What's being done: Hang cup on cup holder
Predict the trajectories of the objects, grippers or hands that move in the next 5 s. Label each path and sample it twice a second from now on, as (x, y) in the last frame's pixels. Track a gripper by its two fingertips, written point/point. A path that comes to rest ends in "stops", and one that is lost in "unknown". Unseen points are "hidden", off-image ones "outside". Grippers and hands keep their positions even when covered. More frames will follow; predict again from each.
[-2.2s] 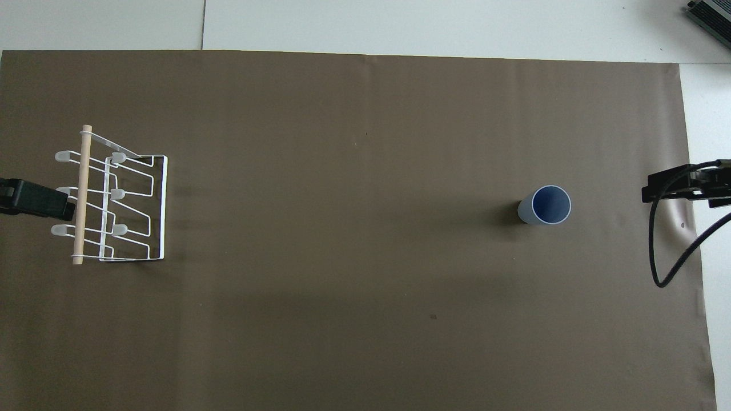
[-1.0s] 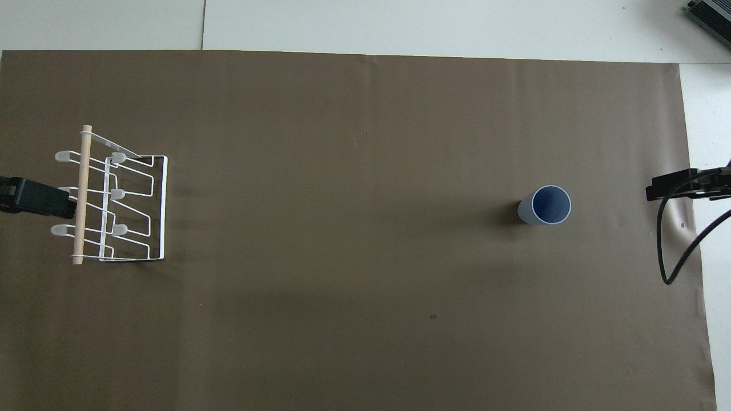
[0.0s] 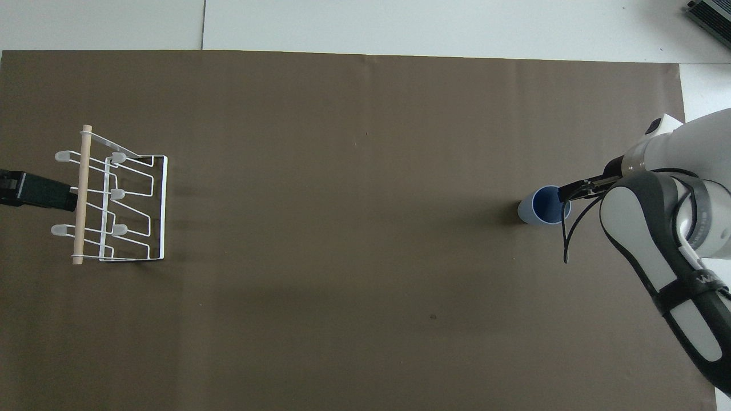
blue cup: (545, 205) (545, 205) (545, 205) (545, 204) (539, 182) (520, 167) (470, 168) (446, 173) (440, 178) stops
robot's left gripper: (67, 201)/outside (67, 201)/outside (68, 202)/outside (81, 202)/(14, 195) (126, 196)/(65, 205) (201, 177)/(150, 219) (278, 163)/(243, 227) (336, 146)/(323, 217) (376, 146)/(378, 219) (407, 146)/(412, 216) (422, 149)/(427, 217)
robot's right gripper: (600, 189)/(559, 197) (586, 191)/(547, 200) (570, 196)/(555, 199) (568, 193)/(566, 193) (557, 165)/(555, 165) (523, 169)/(522, 168) (479, 173)/(478, 173) (463, 178)/(464, 177) (455, 186)/(456, 185) stops

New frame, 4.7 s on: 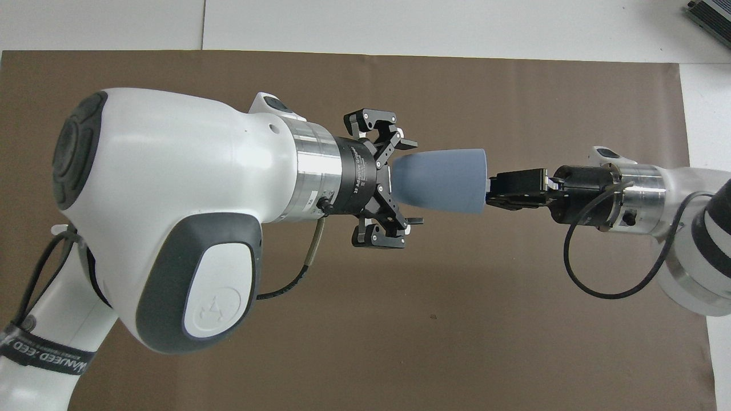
blue cup: (440, 180) (442, 179) (443, 179) (441, 187) (424, 190) (379, 194) (312, 197) (246, 176) (201, 170) (157, 164) (114, 148)
robot's left gripper: (416, 148)/(421, 215) (423, 149)/(428, 216) (425, 150)/(429, 205) (425, 156)/(426, 211) (411, 158)/(406, 211) (365, 160)/(352, 208) (296, 163)/(277, 205) (230, 142)/(209, 182) (183, 139)/(159, 179) (130, 132)/(109, 175) (100, 121)/(79, 163)
robot's right gripper: (456, 186)/(457, 185) (457, 185)/(457, 184) (458, 185)/(458, 185) (458, 186)/(462, 180) (466, 186)/(474, 176) (532, 192)/(521, 180) (606, 175)/(567, 169) (657, 169)/(604, 168) (683, 172)/(623, 171) (676, 177)/(617, 176) (678, 178)/(619, 176)

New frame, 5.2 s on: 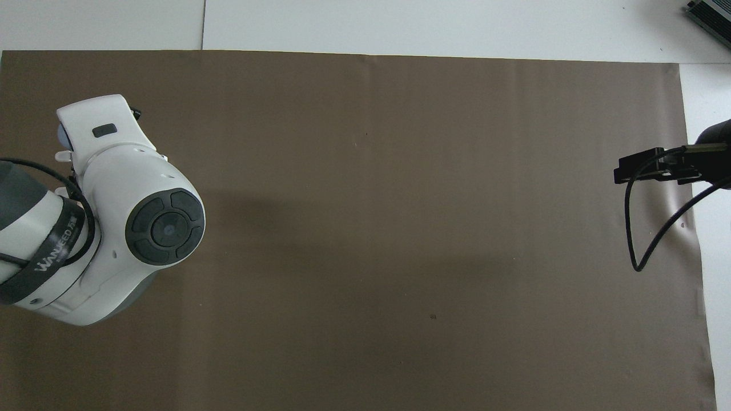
blue cup: (94, 139) (95, 131) (106, 143) (115, 154) (120, 158) (132, 161) (140, 167) stops
robot's left gripper: (97, 115)/(76, 155) (92, 103)/(72, 141) (109, 121)/(88, 155) (108, 133)/(88, 167) (110, 134)/(90, 167) (107, 126)/(81, 169) (100, 115)/(71, 159) (113, 122)/(76, 166) (150, 147)/(97, 177) (155, 167)/(92, 177) (114, 185)/(48, 178)
robot's right gripper: (678, 178)/(619, 176) (690, 190)/(629, 190) stops

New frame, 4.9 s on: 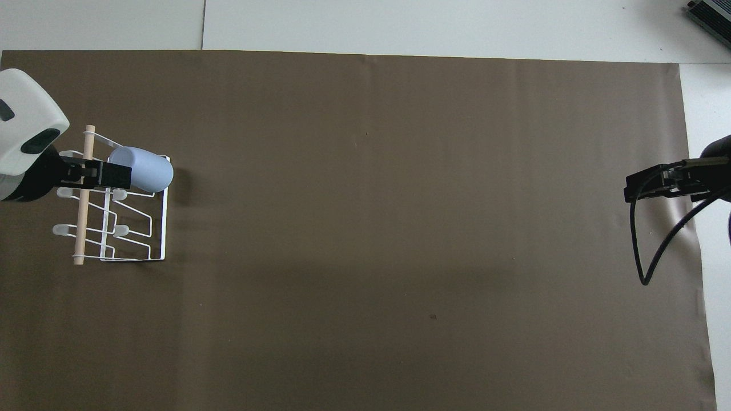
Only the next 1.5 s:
robot's left gripper: (122, 178)/(55, 174) (80, 199)/(16, 185) (71, 201)/(7, 186) (68, 196)/(2, 188)

